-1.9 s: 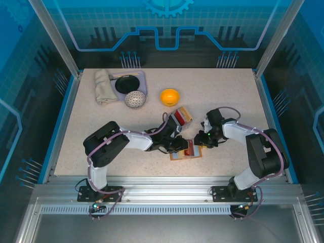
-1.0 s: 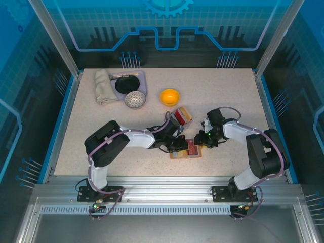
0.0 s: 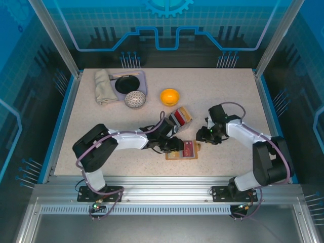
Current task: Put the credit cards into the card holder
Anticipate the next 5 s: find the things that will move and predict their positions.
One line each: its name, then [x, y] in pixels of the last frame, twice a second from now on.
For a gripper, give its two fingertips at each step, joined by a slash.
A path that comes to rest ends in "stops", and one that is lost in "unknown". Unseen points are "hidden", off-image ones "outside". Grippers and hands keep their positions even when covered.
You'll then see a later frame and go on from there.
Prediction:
black credit card: [174, 120] [173, 122] [173, 123] [173, 123] [173, 123] [173, 123] [175, 122] [177, 118] [180, 114] [182, 111] [184, 111]
robot's left gripper: [179, 150]/[183, 149] [150, 127]/[157, 122] [144, 132]/[152, 125] [144, 132]/[153, 126] [145, 133]/[153, 126] [145, 133]/[153, 126] [145, 134]/[154, 127] [147, 133]/[156, 126] [164, 118]/[170, 111] [177, 113]/[178, 111] [179, 110]/[179, 110]
robot's right gripper: [198, 140]/[206, 142] [177, 117]/[184, 116] [171, 120]/[176, 117] [172, 123]/[178, 119] [174, 121]/[178, 118] [175, 120]/[177, 118] [176, 119]/[177, 118] [176, 115]/[176, 115] [186, 111]/[186, 111] [185, 109]/[185, 109] [187, 109]/[188, 110]

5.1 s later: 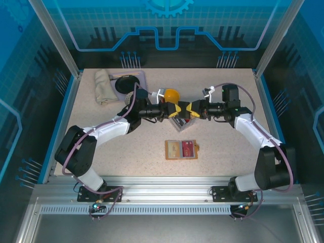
black credit card: [184, 110] [186, 114] [190, 125] [193, 137] [197, 148] [196, 148] [195, 147] [196, 145] [198, 146] [195, 144] [190, 142]
robot's left gripper: [180, 110]/[180, 110] [176, 116]/[179, 113] [164, 141]/[172, 137] [163, 147]/[171, 145] [165, 149]/[170, 147] stops
robot's right gripper: [187, 109]/[188, 110] [190, 112]/[190, 113] [192, 143]/[192, 143] [196, 145]/[197, 145] [197, 144]/[197, 144] [197, 144]/[197, 144] [196, 144]/[196, 144] [197, 143]/[197, 143] [200, 144]/[200, 144] [197, 142]/[197, 143] [191, 139]/[191, 140]

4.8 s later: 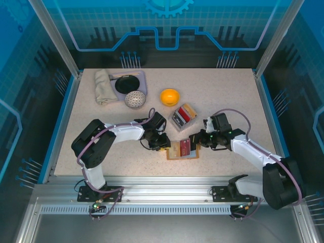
tan leather card holder: [183, 149] [184, 150] [184, 150] [184, 150] [184, 151] [185, 152] [189, 153] [190, 153] [191, 153] [191, 153] [189, 151]
red credit card: [185, 147] [178, 149] [178, 149] [178, 149] [178, 149] hidden hidden hidden hidden hidden hidden
black credit card: [193, 142] [184, 143] [187, 144] [184, 146] [181, 148] [178, 151] [181, 152] [182, 152] [183, 152] [184, 152] [181, 151]
robot's left gripper: [166, 149]/[169, 148] [166, 149]/[169, 148] [165, 148]/[171, 146] [167, 150]/[171, 148] [168, 150]/[171, 148] [168, 150]/[171, 148] [168, 150]/[171, 148] [169, 151]/[173, 150] [174, 151]/[179, 150] [175, 154]/[178, 153] [170, 153]/[173, 152]
robot's right gripper: [194, 141]/[194, 141] [185, 140]/[186, 141] [189, 142]/[189, 142] [186, 143]/[187, 143] [183, 146]/[183, 146] [178, 147]/[181, 148] [182, 149]/[187, 151] [190, 150]/[196, 151] [191, 154]/[195, 155] [187, 153]/[189, 153] [183, 153]/[185, 153]

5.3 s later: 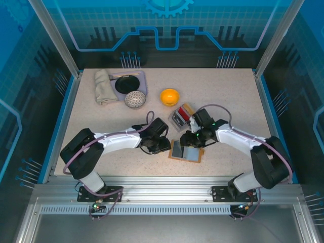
clear box of cards: [183, 117] [183, 117] [181, 119] [179, 120] [177, 122] stops
gold credit card: [189, 110] [189, 110] [188, 112] [186, 114] [184, 116] [184, 116] [184, 116] [185, 116] [185, 116] [186, 115] [186, 111]
robot's left gripper: [163, 150]/[168, 149] [158, 136]/[166, 133] [158, 130]/[165, 126] [162, 124]/[169, 120] [165, 125]/[168, 123] stops
robot's right gripper: [181, 144]/[186, 145] [195, 105]/[207, 107] [183, 108]/[192, 110] [179, 112]/[187, 114] [182, 116]/[192, 113] [183, 117]/[191, 113] [183, 117]/[191, 113] [184, 116]/[190, 113] [185, 115]/[190, 112] [186, 113]/[188, 112] [185, 110]/[185, 110]

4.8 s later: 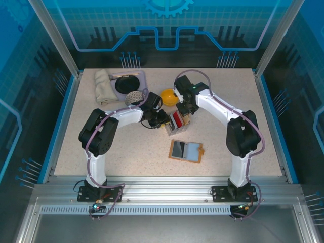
gold credit card: [185, 114] [187, 107] [188, 109] [189, 110] [188, 115] [182, 132] [182, 149] [183, 150] [185, 150] stops
robot's left gripper: [165, 124]/[168, 123] [162, 126]/[167, 123] [170, 119]/[176, 113] [185, 117]/[188, 114] [186, 115]/[186, 115] [178, 139]/[179, 139] [179, 150]/[180, 150] [180, 150]/[181, 150] [182, 151]/[182, 151] stops
robot's right gripper: [186, 111]/[187, 111] [189, 108]/[189, 108] [195, 113]/[195, 113] [194, 111]/[194, 111] [195, 115]/[196, 117] [193, 144]/[203, 146] [194, 149]/[204, 151] [196, 152]/[204, 153] stops

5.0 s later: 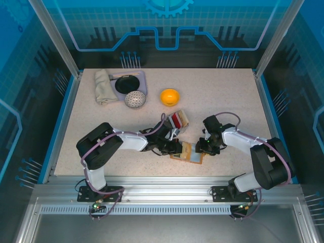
gold credit card: [186, 150] [187, 150] [188, 151] [190, 151] [191, 151] [192, 152] [195, 153] [194, 153] [192, 153] stops
robot's left gripper: [182, 152]/[182, 152] [184, 151]/[184, 151] [185, 152]/[186, 152] [187, 154]/[188, 153] [184, 154]/[188, 153] [186, 154]/[187, 153] [189, 154]/[190, 154] [184, 154]/[187, 154] [180, 154]/[183, 153] stops
robot's right gripper: [198, 152]/[204, 153] [195, 151]/[204, 153] [198, 151]/[204, 153] [198, 151]/[204, 153] [198, 151]/[204, 153] [198, 151]/[203, 153] [198, 151]/[204, 153] [198, 151]/[204, 153] [199, 149]/[205, 150] [205, 151]/[211, 151] [205, 156]/[210, 155]

